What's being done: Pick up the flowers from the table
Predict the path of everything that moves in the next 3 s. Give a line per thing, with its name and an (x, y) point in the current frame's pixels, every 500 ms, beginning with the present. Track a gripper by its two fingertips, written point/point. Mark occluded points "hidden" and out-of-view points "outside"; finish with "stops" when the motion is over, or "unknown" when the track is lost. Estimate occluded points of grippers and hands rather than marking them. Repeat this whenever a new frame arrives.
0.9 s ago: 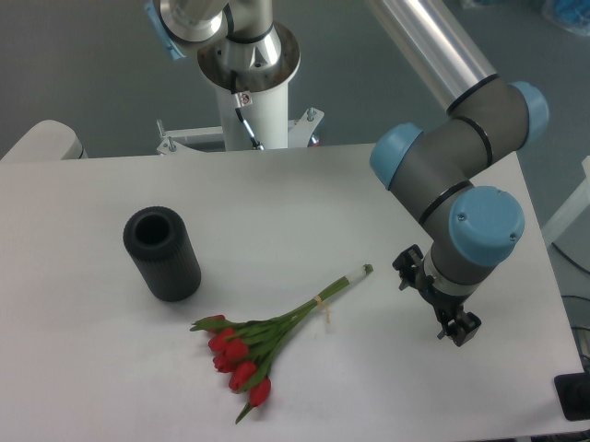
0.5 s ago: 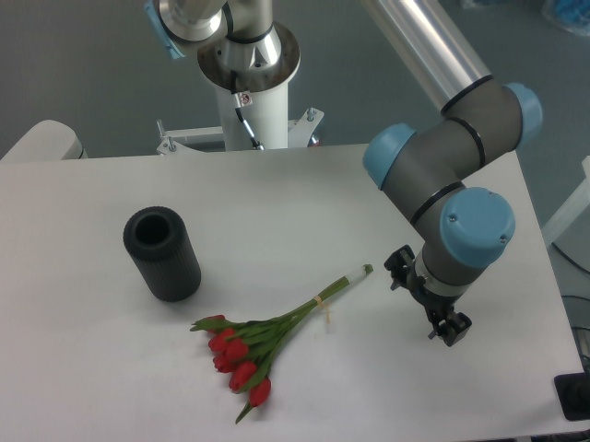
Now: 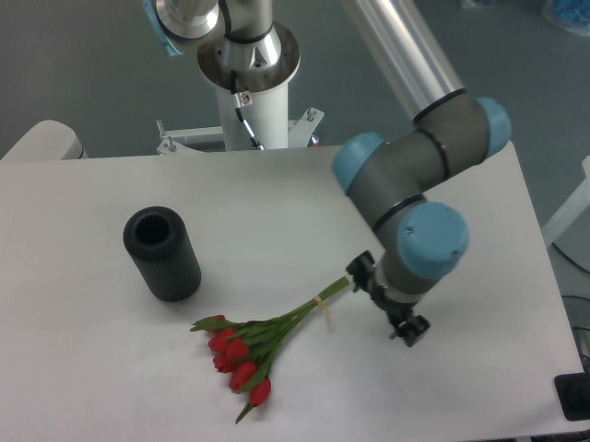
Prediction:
bouquet of red tulips: (273, 339) (273, 339) (273, 339) (275, 341) (291, 345) (317, 345) (352, 339)
gripper: (396, 331)/(360, 289) (343, 338)/(309, 299) (319, 330)/(287, 292) (302, 331)/(287, 315) (303, 323)/(303, 323) (337, 327)/(337, 327) (378, 314)/(378, 314)

